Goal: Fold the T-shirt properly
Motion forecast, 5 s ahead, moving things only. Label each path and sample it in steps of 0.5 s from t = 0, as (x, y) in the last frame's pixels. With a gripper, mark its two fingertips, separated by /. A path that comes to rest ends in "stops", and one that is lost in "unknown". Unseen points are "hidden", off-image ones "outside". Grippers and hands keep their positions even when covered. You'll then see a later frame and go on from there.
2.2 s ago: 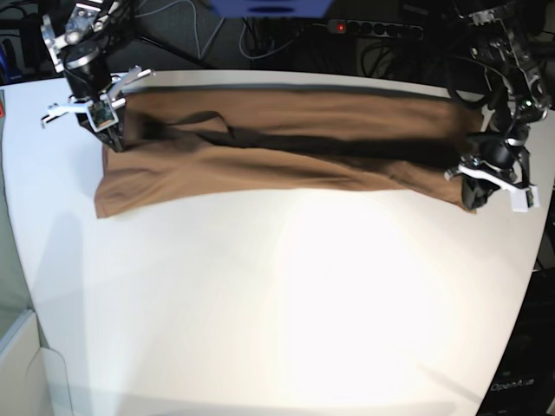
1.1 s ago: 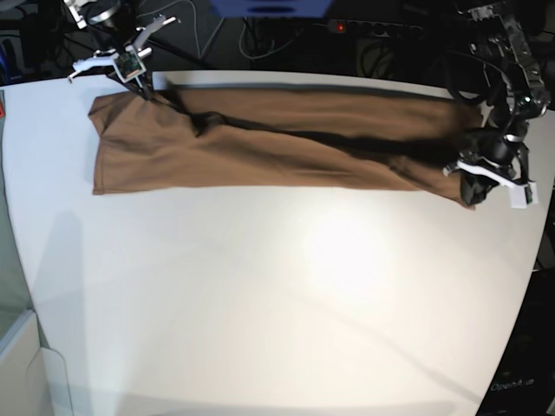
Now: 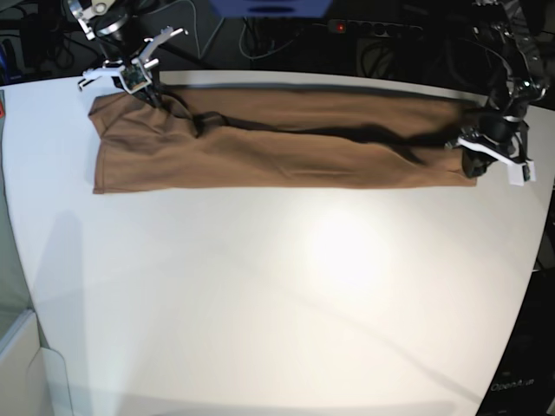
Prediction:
brown T-shirt: (279, 140) (279, 140) (279, 140) (279, 140) (279, 140) (279, 140) (279, 140) (279, 140) (279, 141) (277, 147) (270, 172)
robot's left gripper: (469, 178)/(467, 179) (468, 174)/(466, 174) (461, 164)/(459, 164) (464, 167)/(461, 166) (489, 168)/(471, 162) (525, 175)/(506, 172) (460, 182)/(443, 180) (490, 159)/(489, 159) (482, 155)/(480, 155) (462, 173)/(460, 173) (462, 185)/(460, 185)
robot's right gripper: (154, 110)/(152, 111) (154, 111)/(152, 112) (152, 115)/(151, 115) (150, 116)/(148, 117) (157, 113)/(141, 120) (128, 131)/(112, 136) (111, 133)/(105, 134) (110, 138)/(104, 139) (117, 139)/(112, 141) (124, 139)/(119, 140) (110, 174)/(105, 175)

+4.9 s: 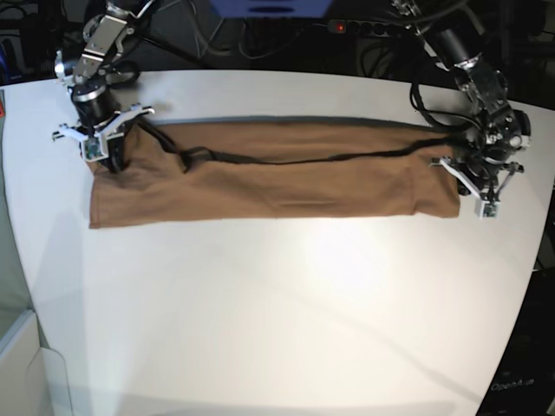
brown T-shirt: (271, 171) (265, 175) stops
robot's left gripper: (459, 187)/(458, 187) (496, 160)/(494, 160) (501, 158)/(488, 157) (473, 155)/(460, 155) (460, 164)/(448, 164) (469, 167)/(449, 167) (455, 173)/(434, 172) (438, 172)/(436, 172) (446, 189)/(444, 188) (388, 213)/(385, 212) (472, 201)/(453, 198)
robot's right gripper: (115, 169)/(110, 170) (103, 179)/(98, 179) stops

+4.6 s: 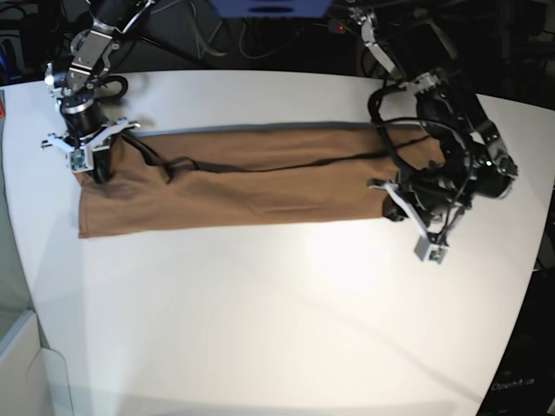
brown T-shirt: (262, 179) (262, 179) (261, 178) (259, 178) (254, 180) (231, 188) (210, 188) (201, 188) (199, 187) (195, 186) (192, 185)
robot's left gripper: (392, 213)/(390, 212) (477, 185)/(448, 183) (459, 172)/(429, 173) (427, 177)/(408, 176) (417, 172)/(413, 172) (362, 216)/(358, 214) (287, 213)/(283, 210) (279, 199)/(275, 196) (276, 211)/(271, 209) (263, 212)/(258, 212) (252, 186)/(246, 186)

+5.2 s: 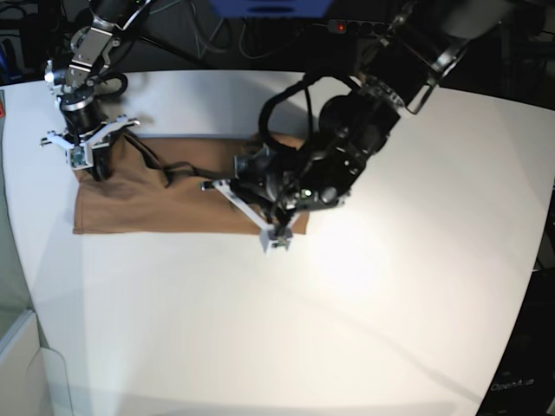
brown T-shirt: (192, 185) (199, 186) (201, 186) (202, 188) (200, 190) (199, 190) (199, 189) (198, 188) (191, 182) (210, 188) (210, 188)
robot's left gripper: (251, 186)/(246, 187) (275, 206)/(270, 206) (252, 200)/(246, 198) (265, 198)/(260, 195) (245, 221)/(240, 219) (258, 231)/(223, 214) (277, 241)/(259, 237) (342, 216)/(340, 216) (348, 192)/(346, 192) (375, 183)/(373, 183) (390, 201)/(388, 202)
robot's right gripper: (105, 174)/(100, 175) (105, 174)/(100, 175) (105, 174)/(100, 175) (105, 174)/(100, 175) (105, 174)/(100, 174) (105, 173)/(100, 174) (105, 172)/(100, 173) (100, 171)/(95, 172) (100, 162)/(94, 163) (107, 176)/(102, 178) (67, 199)/(62, 199)

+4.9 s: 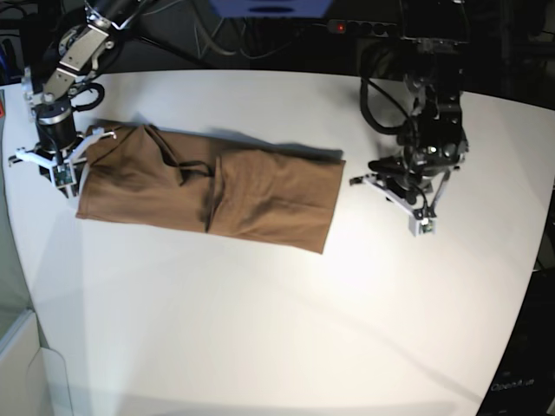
brown T-shirt: (210, 188) (210, 188) (210, 188) (210, 188) (210, 188) (211, 188) (206, 187) (201, 186) (206, 187) (222, 190) (234, 193)
robot's left gripper: (392, 198)/(390, 198) (387, 205)/(385, 205) (385, 211)/(383, 211) (386, 210)/(384, 210) (387, 210)/(385, 210) (387, 210)/(385, 210) (387, 210)/(385, 210) (386, 205)/(384, 205) (374, 203)/(372, 203) stops
robot's right gripper: (71, 198)/(66, 199) (75, 186)/(55, 185) (85, 195)/(63, 195) (82, 196)/(61, 194) (96, 190)/(75, 188) (110, 180)/(90, 178) (111, 180)/(106, 180) (85, 180)/(82, 181) (121, 184)/(117, 185) (174, 197)/(170, 200) (200, 208)/(196, 211)

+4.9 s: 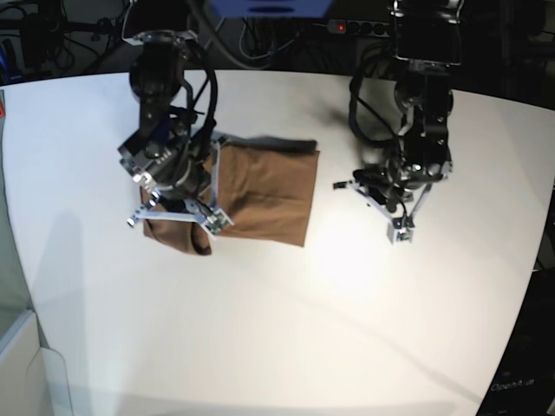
brown T-shirt: (232, 192) (240, 196) (249, 197) (255, 194) (256, 192) (256, 191) (256, 191) (256, 191) (256, 191) (256, 191) (248, 199)
robot's left gripper: (374, 202)/(372, 202) (359, 201)/(357, 201) (358, 205)/(356, 205) (357, 200)/(355, 200) (358, 192)/(356, 192) (360, 189)/(358, 189) (374, 167)/(372, 167) (372, 163)/(369, 163) (368, 160)/(366, 160) (348, 142)/(346, 141) (313, 171)/(311, 170)
robot's right gripper: (198, 202)/(195, 204) (219, 217)/(216, 220) (277, 203)/(274, 206) (300, 187)/(298, 191) (308, 195)/(305, 200) (316, 189)/(299, 213) (265, 197)/(259, 207) (233, 195)/(229, 202) (253, 189)/(249, 196) (203, 219)/(199, 226) (184, 232)/(180, 239)

